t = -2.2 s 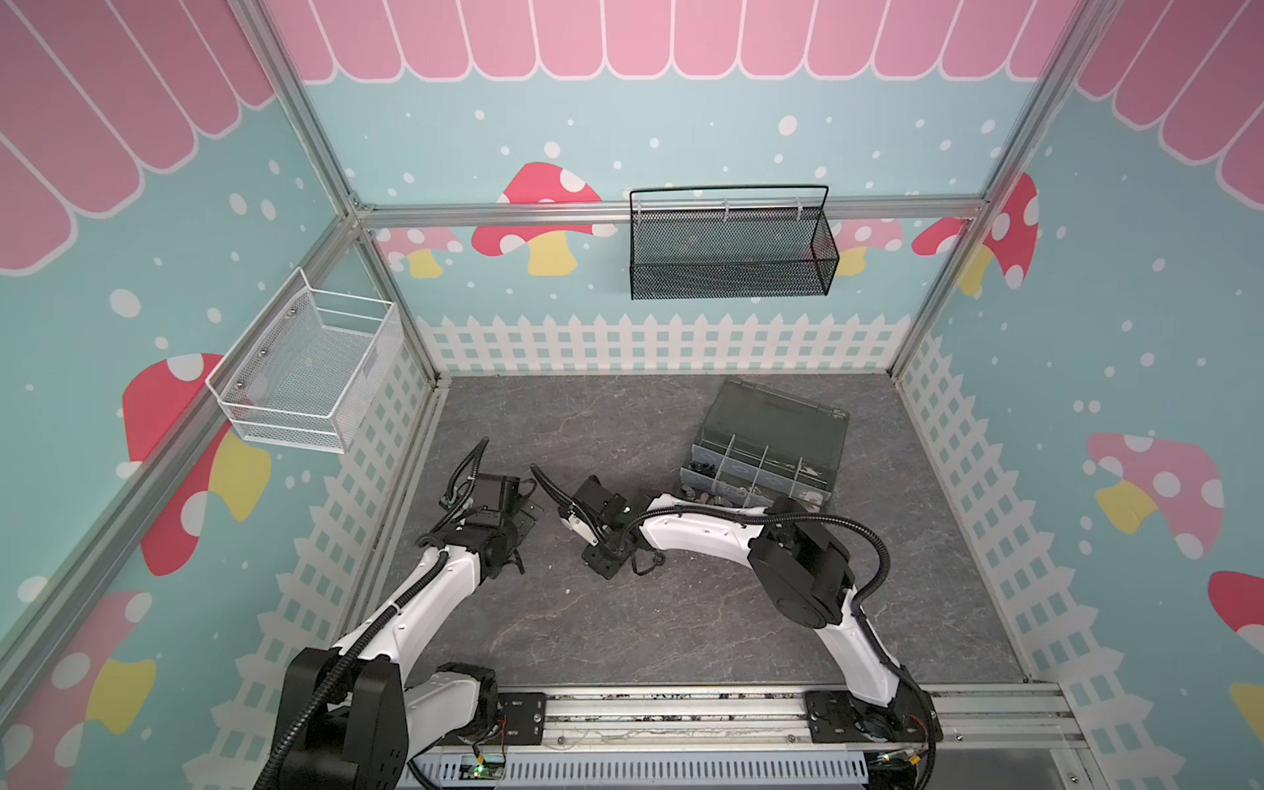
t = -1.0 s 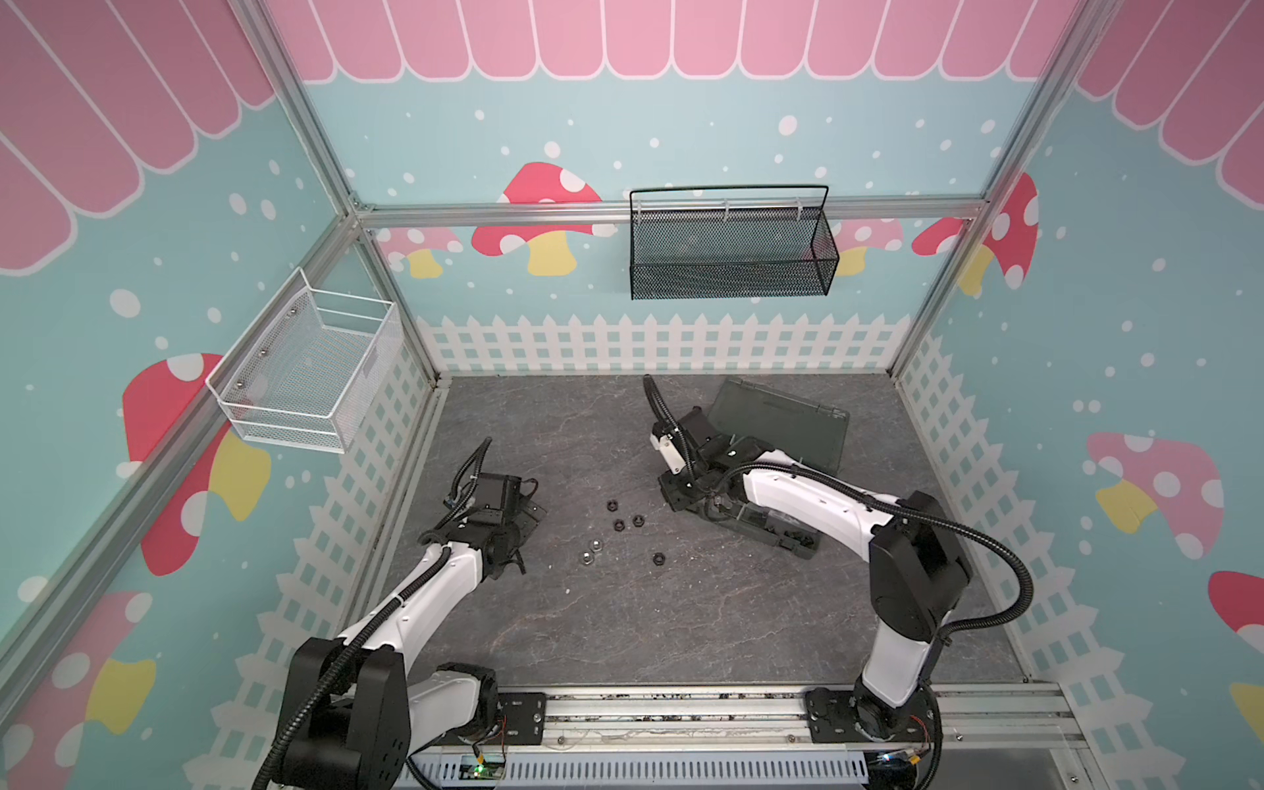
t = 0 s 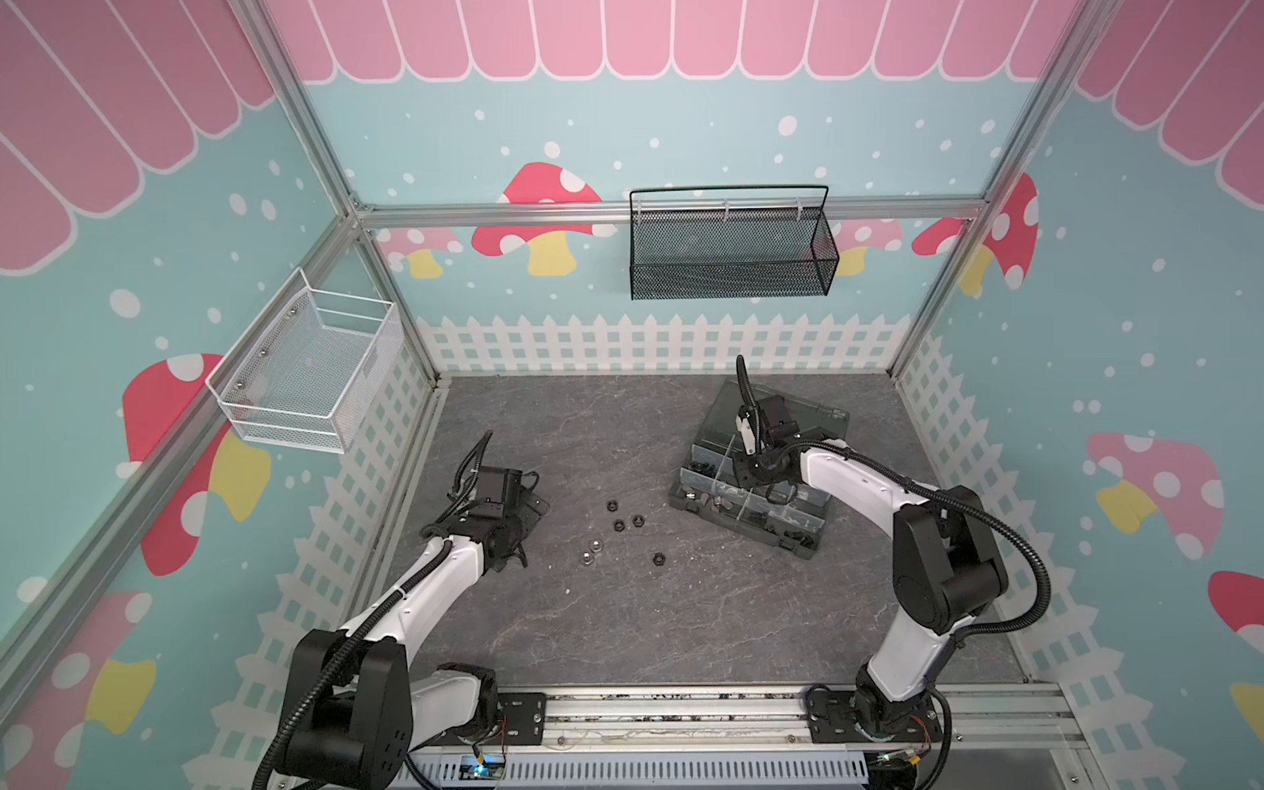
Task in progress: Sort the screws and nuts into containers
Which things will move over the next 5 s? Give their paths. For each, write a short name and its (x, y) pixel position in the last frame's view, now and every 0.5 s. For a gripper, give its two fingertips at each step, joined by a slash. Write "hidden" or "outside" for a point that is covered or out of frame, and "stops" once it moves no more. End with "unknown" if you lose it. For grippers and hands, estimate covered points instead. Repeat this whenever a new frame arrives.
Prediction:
robot's right gripper: (741, 473)/(751, 472) (732, 476)/(750, 473) (732, 457)/(751, 454) (656, 486)/(672, 477) (592, 535)/(607, 522) (586, 543)/(600, 529) (593, 548)/(606, 534) (597, 549)/(606, 540) (597, 549)/(604, 541) (616, 513)/(624, 506) (709, 467)/(719, 464)

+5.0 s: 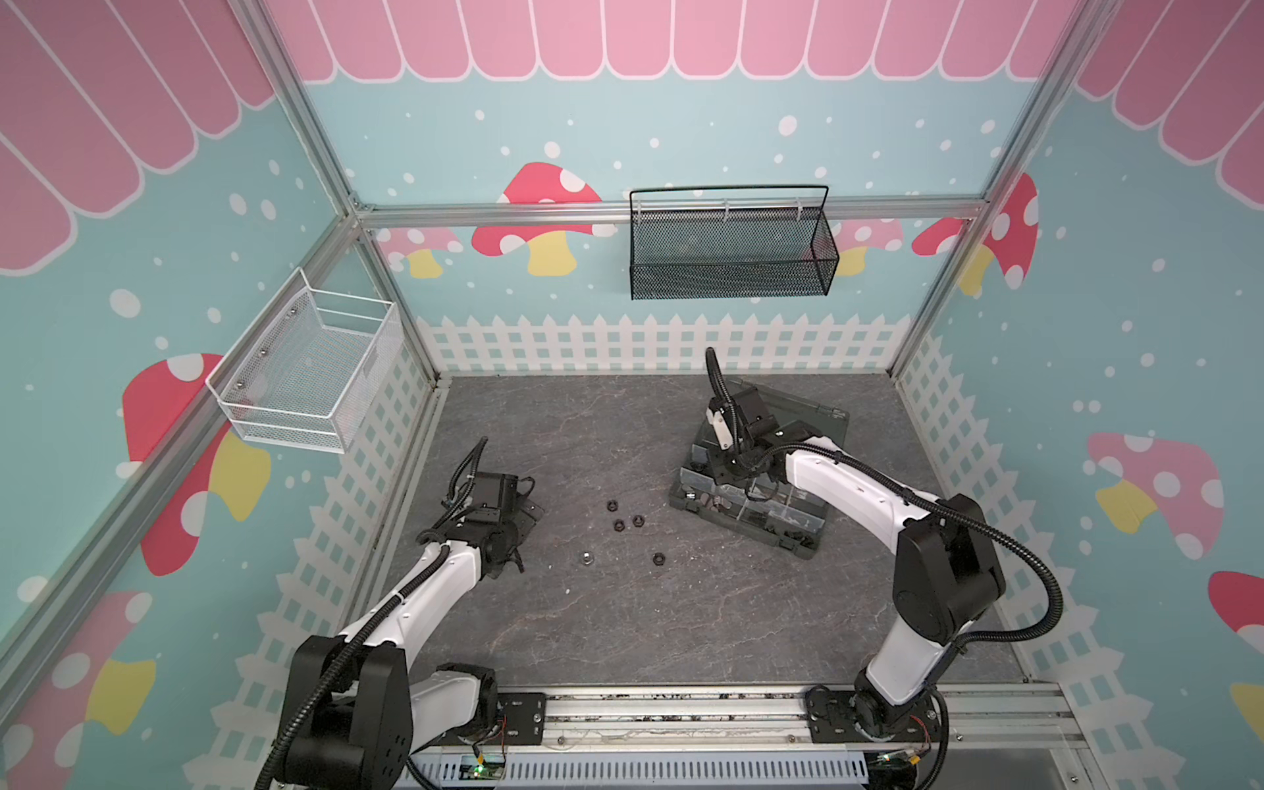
robot's right gripper: (714, 467)/(723, 464) (736, 466)/(745, 465) (734, 474)/(744, 472) (733, 480)/(750, 477) (697, 481)/(717, 474) (606, 528)/(624, 513) (580, 566)/(595, 545) (584, 569)/(597, 551) (583, 562)/(593, 548) (585, 560)/(591, 552) (600, 553)/(606, 545)

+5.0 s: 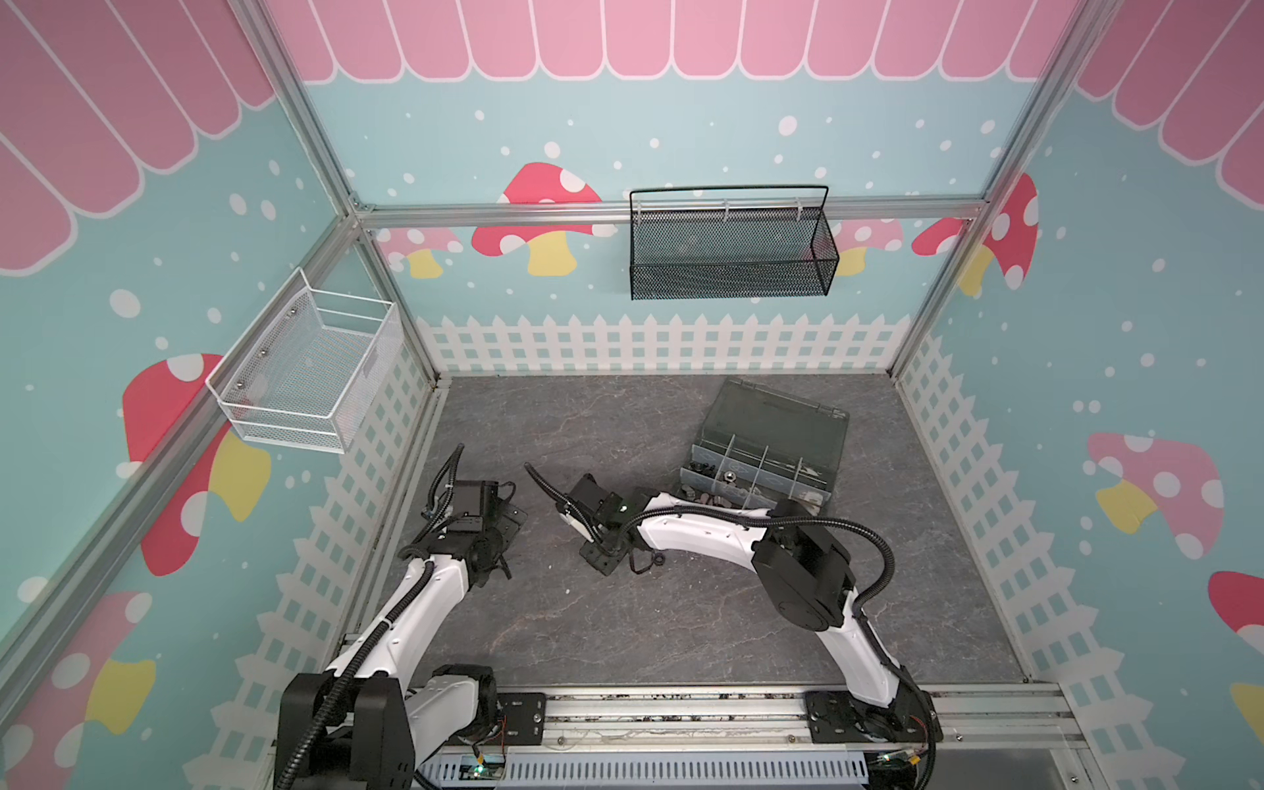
robot's left gripper: (483, 559)/(511, 515) (513, 538)/(549, 501) (548, 521)/(588, 491) (555, 519)/(595, 490) (557, 517)/(597, 488) (557, 516)/(597, 488) (557, 518)/(597, 489) (557, 518)/(596, 489) (554, 521)/(593, 492) (550, 524)/(589, 494) (540, 528)/(578, 495)
robot's right gripper: (600, 553)/(607, 545) (671, 491)/(679, 486) (732, 477)/(741, 475) (735, 471)/(745, 470) (733, 472)/(750, 469) (732, 470)/(751, 467) (678, 512)/(696, 504) (654, 563)/(671, 551) stops

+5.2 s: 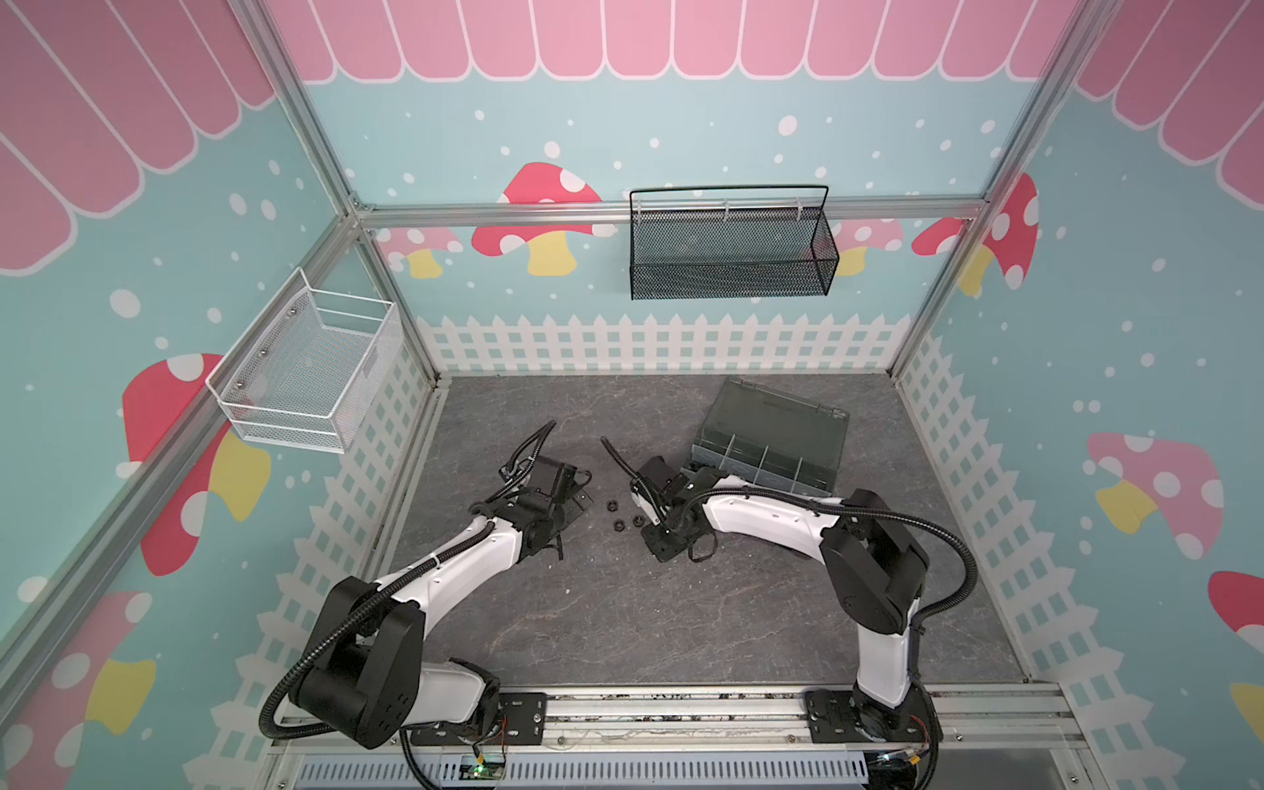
robot's right gripper: (660, 547)/(667, 543) (703, 487)/(711, 485) (731, 469)/(740, 467) (758, 481)/(767, 480) (772, 490)/(783, 490) (766, 485)/(783, 484) (707, 474)/(725, 468) (633, 518)/(650, 507) (631, 524)/(647, 513) stops

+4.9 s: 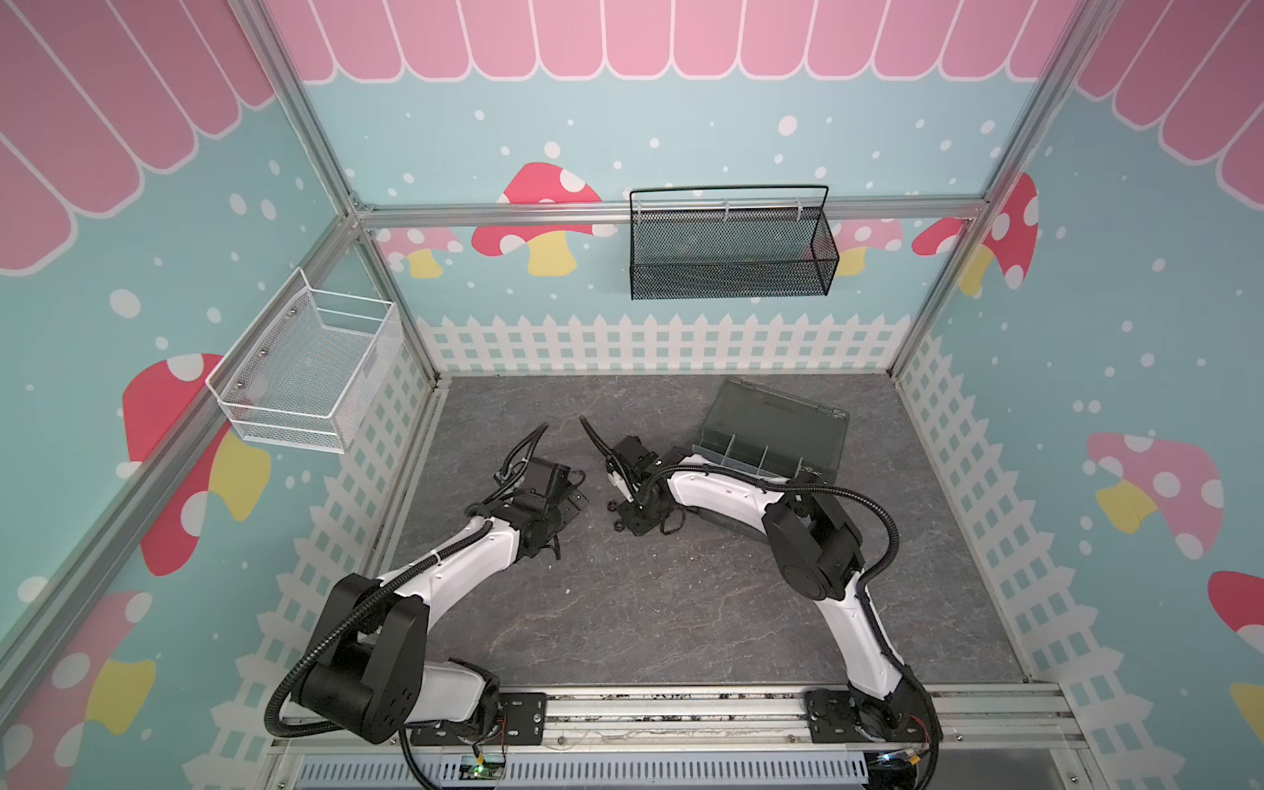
robot's right gripper: (636, 525)/(643, 520) (644, 505)/(650, 501) (737, 475)/(746, 474) (776, 481)/(785, 481) (768, 488)/(777, 488) (765, 489)/(781, 488) (718, 470)/(734, 467) (630, 502)/(644, 493) (607, 511)/(624, 499) stops

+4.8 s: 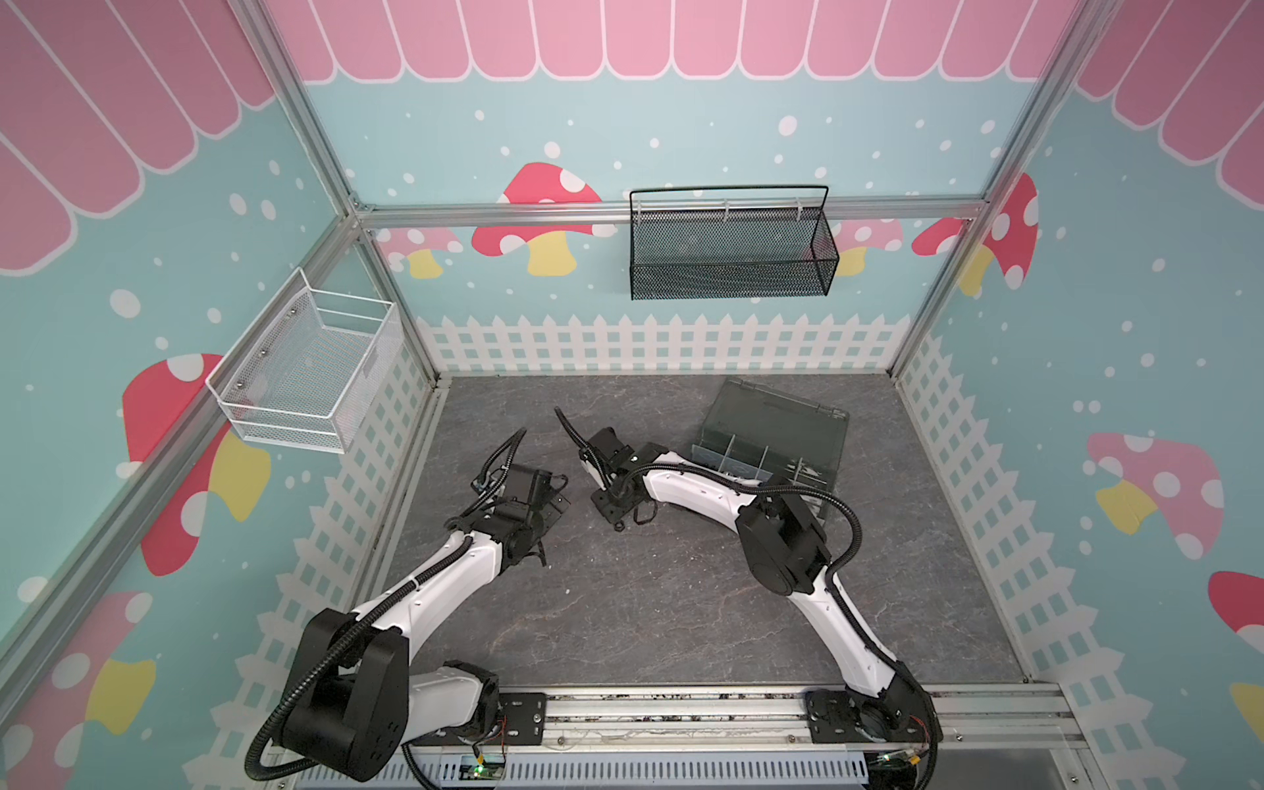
robot's right gripper: (606, 510)/(619, 499) (604, 513)/(615, 504) (606, 514)/(614, 507) (606, 513)/(613, 508) (612, 517)/(618, 511) (616, 502)/(623, 496) (678, 485)/(687, 481) (770, 484)/(779, 483) (766, 491)/(775, 490) (761, 492)/(778, 490) (734, 480)/(752, 476)

